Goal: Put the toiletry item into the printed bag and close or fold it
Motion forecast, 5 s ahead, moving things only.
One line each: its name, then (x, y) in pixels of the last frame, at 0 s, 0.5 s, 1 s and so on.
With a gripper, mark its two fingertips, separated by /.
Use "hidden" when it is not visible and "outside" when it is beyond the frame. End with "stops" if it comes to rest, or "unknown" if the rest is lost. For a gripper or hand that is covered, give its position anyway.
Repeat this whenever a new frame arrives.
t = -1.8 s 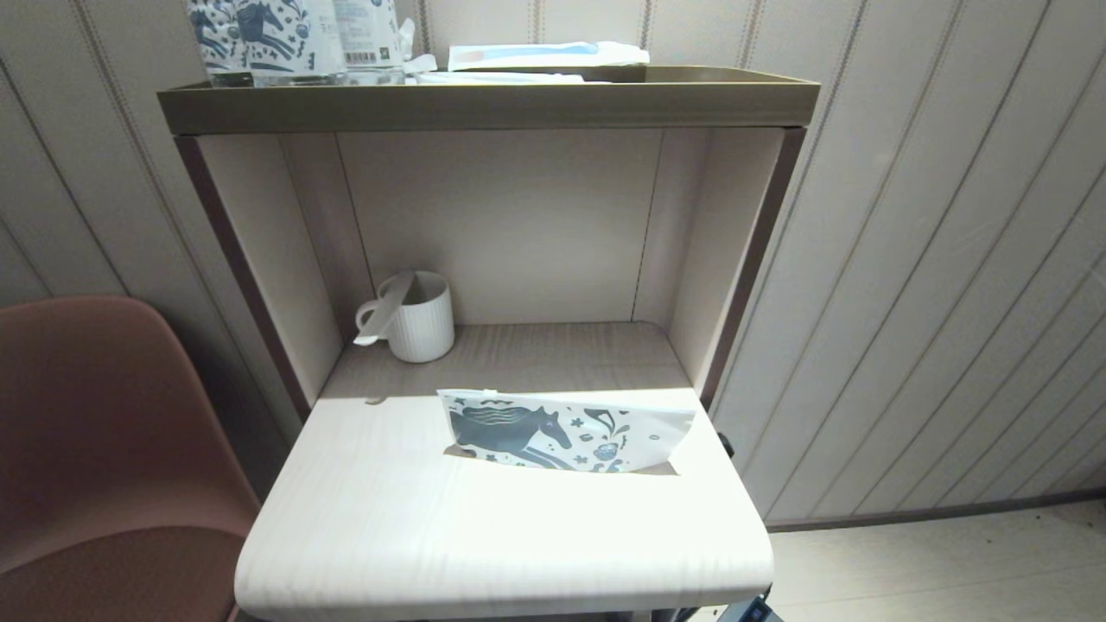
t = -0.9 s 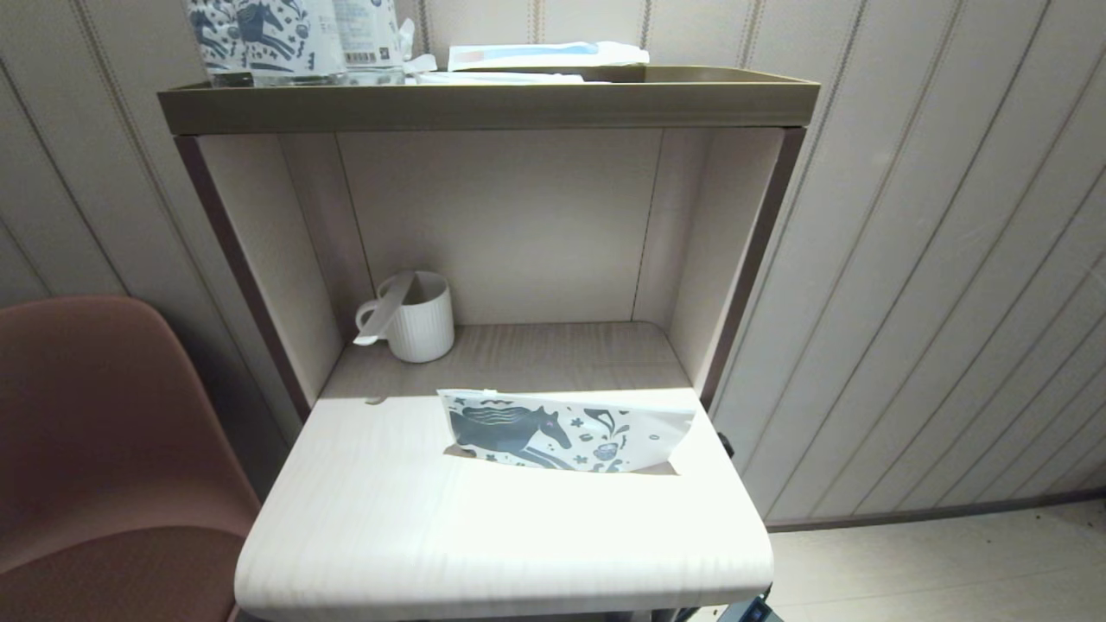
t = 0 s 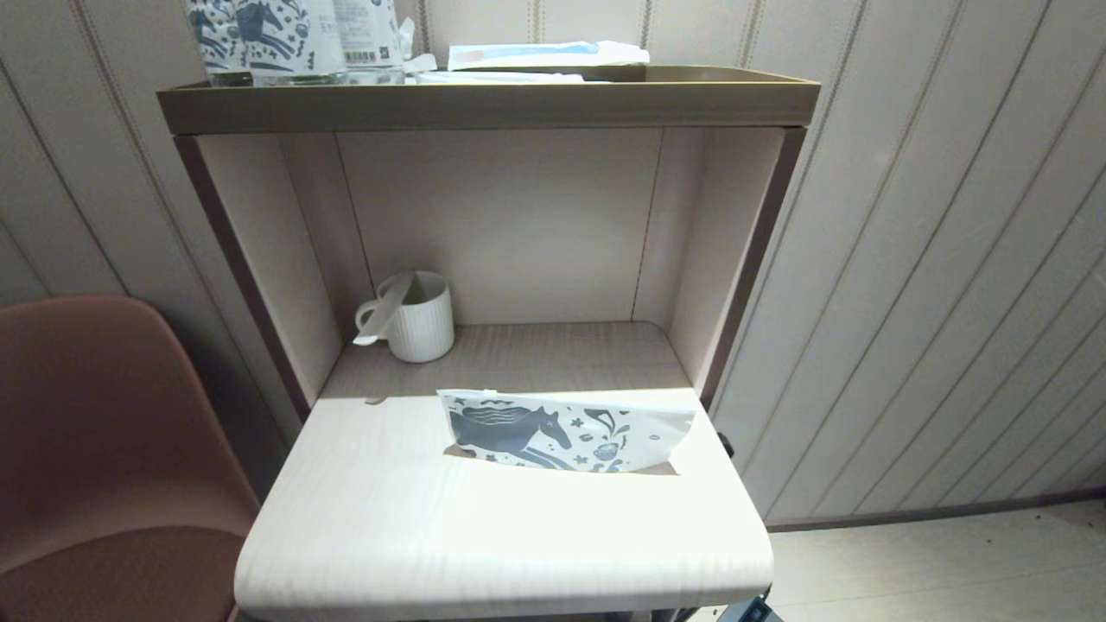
white zip bag with blue horse print: (565, 432) (565, 432) (565, 432) (565, 432) (565, 432) (565, 432) (565, 432) (565, 432) (553, 434) (538, 437) (522, 440)
robot's left gripper: outside (310, 430)/(325, 534) (396, 351)/(421, 434) (441, 343)/(463, 415) (464, 355)/(484, 429) (468, 357)/(486, 437) (477, 370)/(492, 452) (489, 382)/(499, 440) (493, 419)/(493, 421) (497, 407)/(497, 409) (442, 422)/(442, 424)

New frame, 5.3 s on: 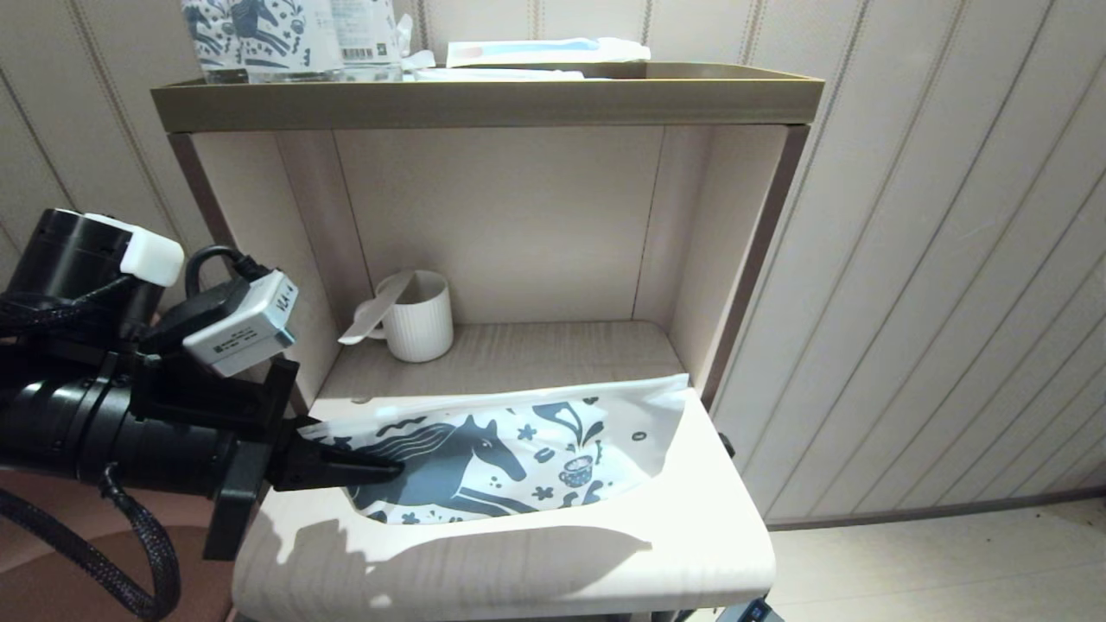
white zip bag with blue horse print: (503, 453) (502, 435) (517, 404) (529, 458) (550, 497) (564, 502) (567, 508) (573, 514) (586, 503) (592, 497) (591, 492)
robot's left gripper: (402, 463)/(402, 465) (395, 448)/(396, 451) (413, 401)/(413, 404) (414, 449)/(414, 452) (435, 466)/(435, 469) (443, 467)/(443, 471) (448, 470)/(448, 474) (442, 486)/(442, 489) (470, 464)/(470, 467) stops
robot's right gripper: outside outside outside (839, 330)/(841, 327) (604, 364)/(606, 359) (514, 404)/(519, 393) (493, 430)/(496, 424) (453, 518)/(490, 408) (419, 555)/(477, 398) (434, 563)/(491, 397) (430, 571)/(490, 402)

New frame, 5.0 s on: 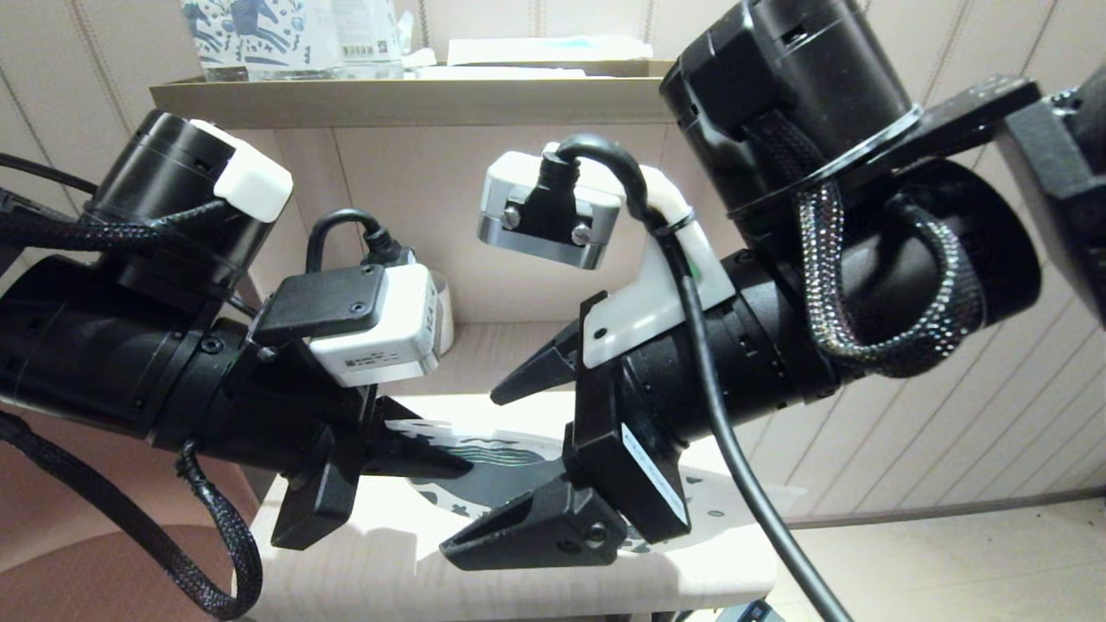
white zip bag with blue horse print: (591, 492) (591, 493) (591, 494) (591, 494) (589, 491) (588, 488) (594, 484) (608, 475) (610, 474) (612, 472) (607, 481)
robot's left gripper: (472, 461)/(472, 465) (472, 462)/(472, 466) (470, 462)/(470, 465) (471, 464)/(471, 467) (473, 461)/(473, 465) (476, 462)/(476, 465) (481, 472)/(481, 476) (498, 451)/(498, 454) (500, 454)/(500, 457) (499, 452)/(499, 455) (495, 462)/(495, 465)
robot's right gripper: (430, 571)/(490, 402) (427, 573)/(488, 402) (421, 573)/(484, 401) (443, 538)/(483, 424) (466, 479)/(468, 473) (481, 457)/(483, 452) (500, 357)/(502, 353) (517, 346)/(519, 342) (520, 348)/(524, 341) (487, 415)/(525, 336) (480, 472)/(527, 352)

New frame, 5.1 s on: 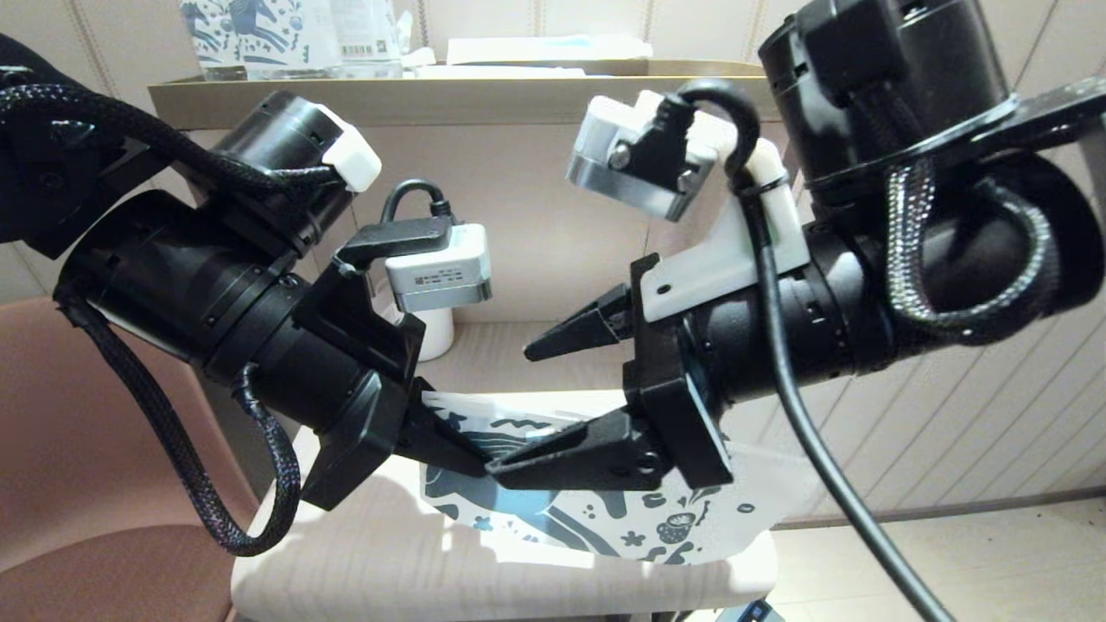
white zip bag with blue horse print: (607, 482) (610, 474) (611, 473) (605, 458) (607, 458) (610, 458) (612, 464) (618, 480) (624, 496) (626, 495) (624, 475)
robot's left gripper: (495, 462)/(495, 465) (499, 456)/(499, 459) (499, 457)/(499, 460) (496, 446)/(497, 448) (498, 446)/(498, 449) (501, 444)/(501, 446) stops
robot's right gripper: (481, 484)/(525, 356) (526, 490)/(548, 353) (492, 471)/(526, 347) (484, 483)/(518, 360) (476, 482)/(513, 363) (476, 488)/(511, 367) (476, 487)/(511, 366) (487, 454)/(506, 385) (502, 427)/(503, 420) (524, 417)/(525, 411) (590, 419)/(590, 413)

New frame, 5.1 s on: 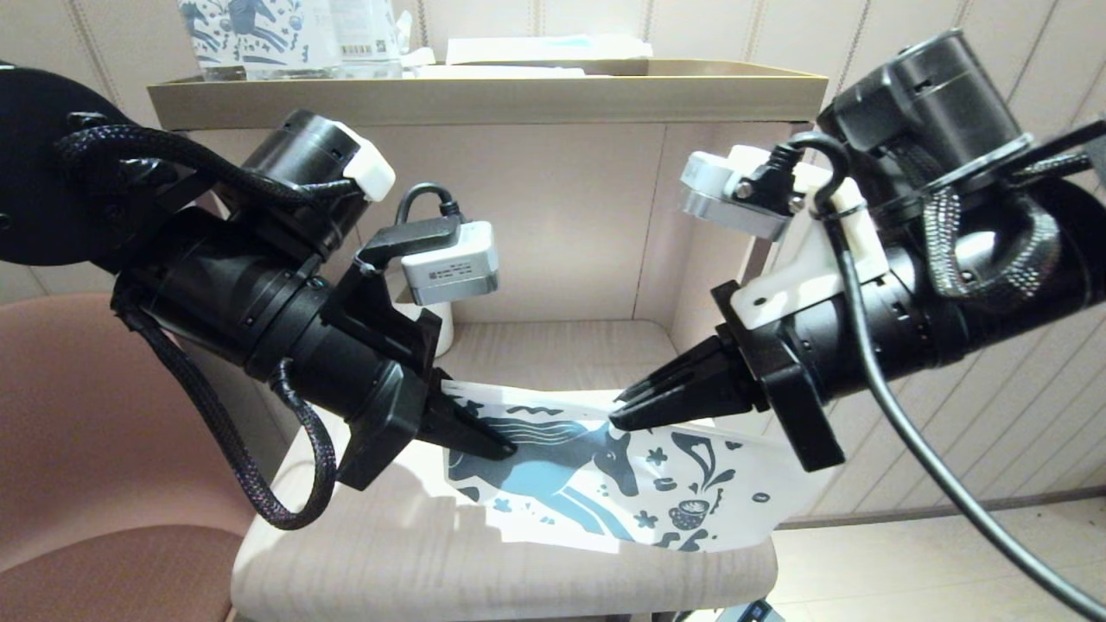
white zip bag with blue horse print: (624, 470) (637, 481) (634, 492) (631, 485) (628, 478) (605, 463) (568, 444) (531, 424) (528, 423) (536, 426) (551, 423)
robot's left gripper: (509, 443)/(509, 445) (507, 440)/(508, 443) (506, 440)/(506, 442) (508, 437)/(508, 440) (508, 443)/(508, 446) (507, 449)/(507, 452) (496, 448)/(496, 450) (435, 434)/(435, 436) (418, 429)/(417, 431) (424, 433)/(424, 436) (431, 430)/(431, 432)
robot's right gripper: (616, 422)/(617, 416) (736, 456)/(735, 449) (818, 508)/(815, 500) (821, 512)/(818, 503) (802, 501)/(798, 488) (813, 540)/(788, 450) (807, 552)/(777, 435) (812, 487)/(795, 395) (753, 443)/(748, 362) (687, 437)/(677, 357) (670, 490)/(655, 389)

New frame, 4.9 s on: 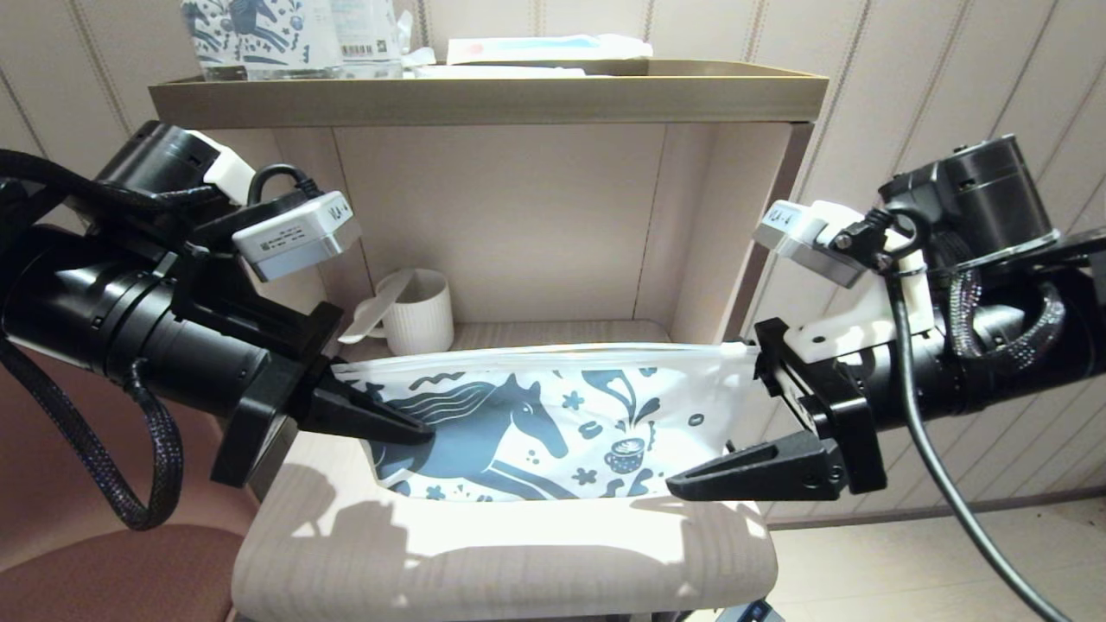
white zip bag with blue horse print: (551, 423) (552, 424) (555, 427) (556, 430) (558, 431) (562, 431) (591, 417) (646, 397) (692, 400) (729, 409) (752, 418)
robot's left gripper: (431, 430)/(430, 432) (432, 430)/(432, 432) (434, 432)/(434, 434) (443, 442)/(442, 445) (446, 443)/(445, 445) (452, 422)/(446, 462) (433, 401)/(425, 481) (377, 413)/(368, 484) (331, 453)/(331, 455) (322, 421)/(323, 421) (336, 384)/(365, 361)
robot's right gripper: (670, 489)/(656, 388) (666, 494)/(651, 391) (656, 472)/(647, 406) (646, 445)/(646, 441) (646, 452)/(646, 448) (650, 450)/(649, 446) (671, 446)/(670, 442) (731, 416)/(730, 412) (775, 435)/(774, 430) (821, 447)/(819, 442) (844, 463)/(841, 458)

